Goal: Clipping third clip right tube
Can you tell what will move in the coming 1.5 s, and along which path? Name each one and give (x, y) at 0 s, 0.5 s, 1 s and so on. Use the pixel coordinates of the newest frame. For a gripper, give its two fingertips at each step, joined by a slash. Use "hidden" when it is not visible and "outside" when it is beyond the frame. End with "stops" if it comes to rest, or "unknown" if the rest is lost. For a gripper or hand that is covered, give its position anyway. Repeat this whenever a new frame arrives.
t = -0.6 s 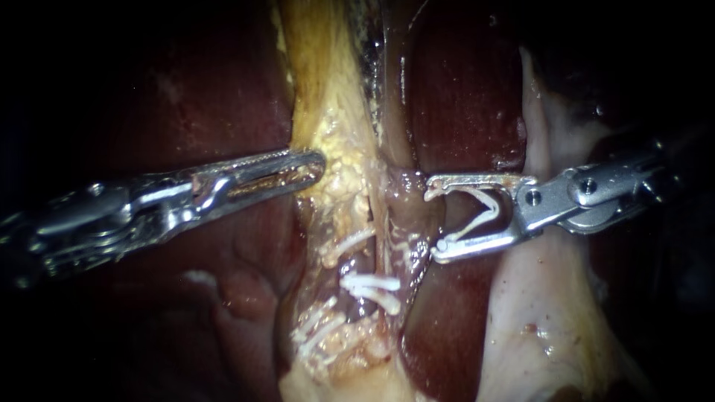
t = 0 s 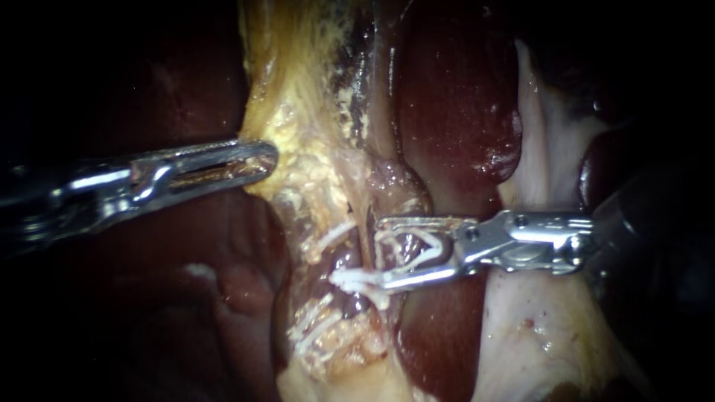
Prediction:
white surgical clip: (408, 250) (377, 265) (360, 257) (354, 229)
yellowish gallbladder: (309, 103) (297, 100) stops
left gripper: (275, 152)/(276, 162) (252, 150)/(252, 160) stops
right gripper: (379, 222)/(380, 287) (343, 240)/(349, 300) (326, 234)/(321, 287) (321, 221)/(316, 239)

